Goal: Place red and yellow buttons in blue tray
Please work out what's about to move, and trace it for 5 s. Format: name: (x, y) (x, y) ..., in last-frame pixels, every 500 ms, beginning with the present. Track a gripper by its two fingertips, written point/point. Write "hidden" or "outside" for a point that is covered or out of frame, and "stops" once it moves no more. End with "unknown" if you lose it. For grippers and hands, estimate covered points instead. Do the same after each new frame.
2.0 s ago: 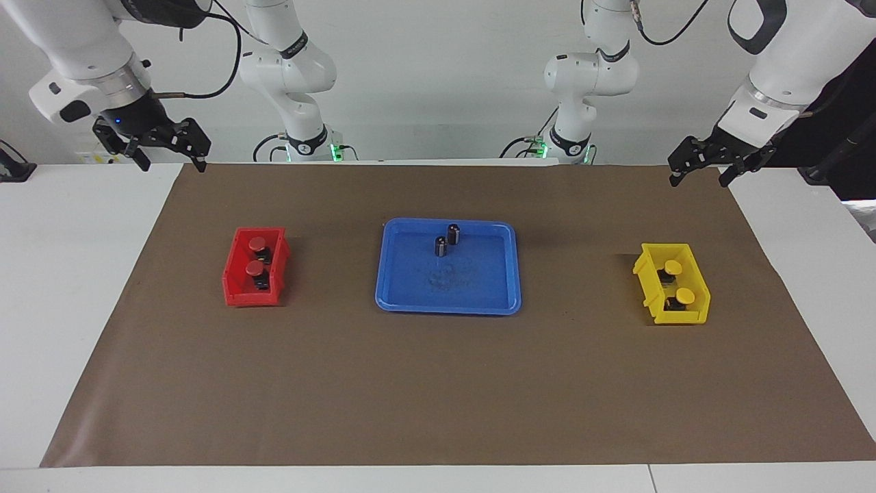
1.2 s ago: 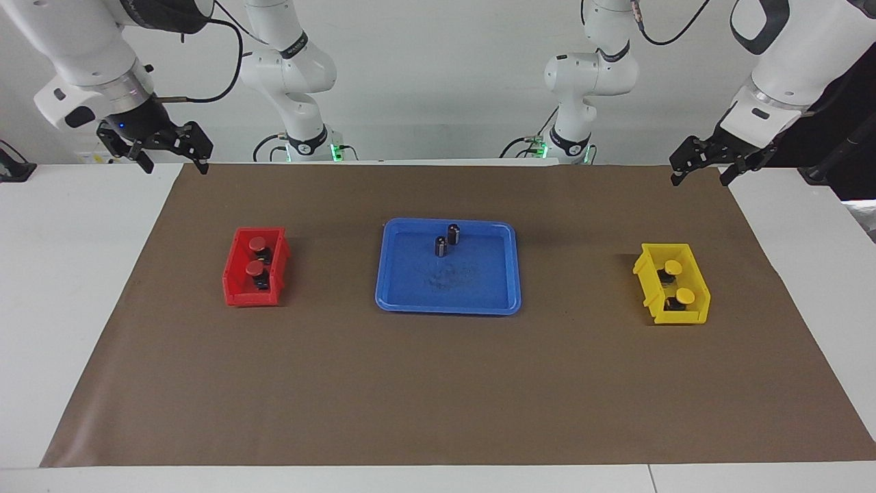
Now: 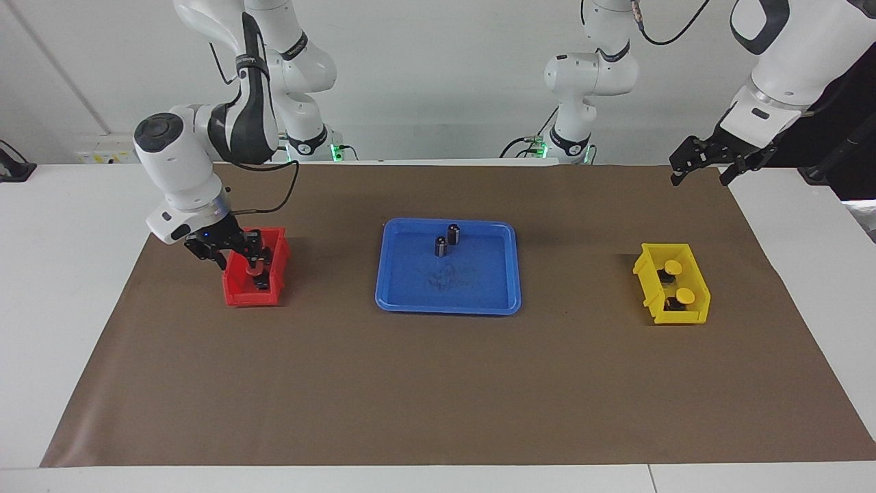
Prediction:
red push button: (257, 274) (257, 274) (257, 274) (257, 274) (250, 268) (278, 258) (364, 260) (421, 266) (431, 268) stops
robot's left gripper: (678, 182)/(724, 181) (678, 182)/(724, 181) (678, 182)/(724, 181) (678, 182)/(724, 181) (678, 182)/(724, 181) (682, 189)/(726, 187) (676, 234)/(714, 232) (679, 281)/(709, 279) (678, 295)/(704, 292) (675, 299)/(701, 297) (676, 301)/(693, 300)
robot's right gripper: (224, 267)/(252, 266) (231, 272)/(257, 271) (237, 274)/(262, 273) (242, 275)/(264, 274) (239, 275)/(257, 274) (251, 254)/(271, 253) (366, 262)/(384, 263) (420, 267)/(437, 269) (424, 266)/(440, 268) (421, 269)/(446, 271) (334, 267)/(364, 269)

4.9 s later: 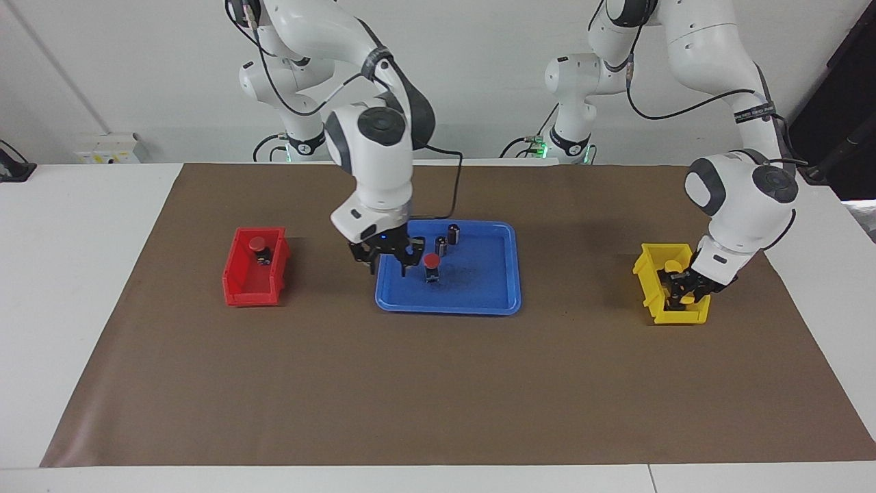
red push button: (260, 251) (260, 251) (260, 251) (260, 251) (260, 251) (260, 251) (258, 251) (251, 246) (320, 249) (381, 262) (398, 267)
yellow push button: (680, 300) (679, 273) (524, 270) (472, 257) (470, 266) stops
robot's left gripper: (675, 302)/(694, 301) (685, 271)/(704, 268) (499, 266)/(516, 263) (465, 260)/(481, 257) (463, 269)/(479, 266) (460, 269)/(493, 263) (547, 263)/(587, 256) (689, 272)/(728, 267) (678, 273)/(705, 271) (666, 268)/(691, 267) (663, 270)/(687, 268)
robot's right gripper: (366, 271)/(394, 273) (243, 240)/(273, 240) (229, 243)/(256, 243) (240, 248)/(262, 247) (243, 249)/(264, 247) (244, 249)/(265, 246) (248, 250)/(266, 248) (239, 244)/(256, 242) (296, 242)/(316, 241) (377, 262)/(395, 262) (390, 264)/(407, 264)

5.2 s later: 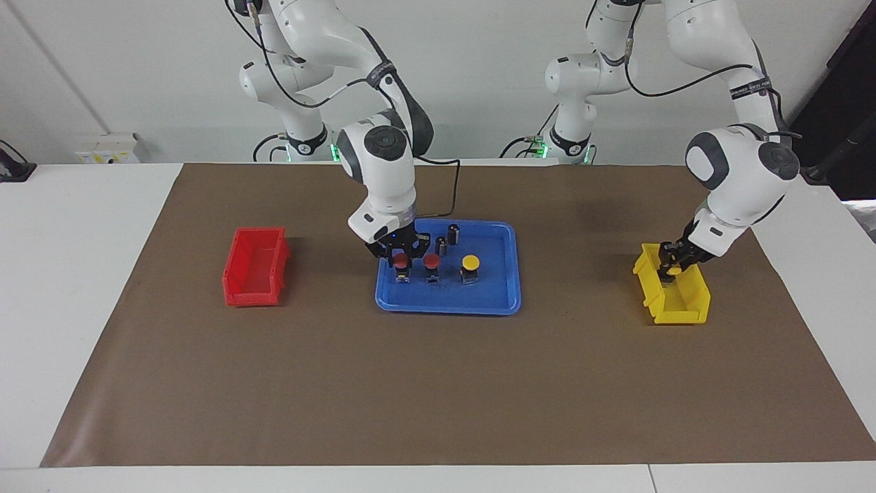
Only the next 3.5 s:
yellow push button: (669, 273) (683, 248) (597, 258) (511, 267) (500, 270) stops
robot's left gripper: (665, 271)/(681, 270) (681, 241)/(698, 240) (528, 252)/(545, 252) (493, 264)/(510, 264) (494, 268)/(510, 268) (494, 268)/(511, 268) (506, 253)/(545, 250) (600, 212)/(646, 212)
robot's right gripper: (392, 266)/(408, 266) (386, 267)/(413, 267) (316, 249)/(359, 254) (191, 180)/(239, 188) (164, 167)/(212, 172) (153, 162)/(200, 168) (146, 164)/(194, 168) (145, 164)/(193, 169)

